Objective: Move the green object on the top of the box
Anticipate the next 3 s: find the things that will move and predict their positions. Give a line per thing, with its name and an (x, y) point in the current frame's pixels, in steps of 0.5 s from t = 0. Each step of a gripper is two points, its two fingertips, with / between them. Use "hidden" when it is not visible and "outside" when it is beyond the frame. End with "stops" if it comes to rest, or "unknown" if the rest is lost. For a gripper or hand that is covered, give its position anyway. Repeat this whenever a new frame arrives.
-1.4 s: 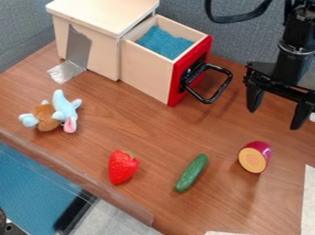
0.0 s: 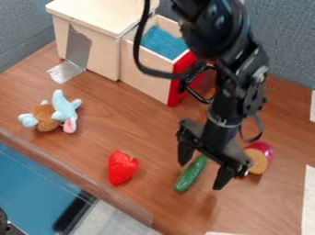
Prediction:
green toy cucumber: (191, 173) (184, 147) (178, 121) (158, 67) (117, 14) (103, 20) (101, 18)
black robot gripper: (182, 164)/(217, 189) (176, 142)/(202, 160) (169, 120)/(188, 130) (149, 68)/(165, 73) (108, 15)/(124, 18) (95, 22)/(110, 26) (93, 21)/(107, 25)

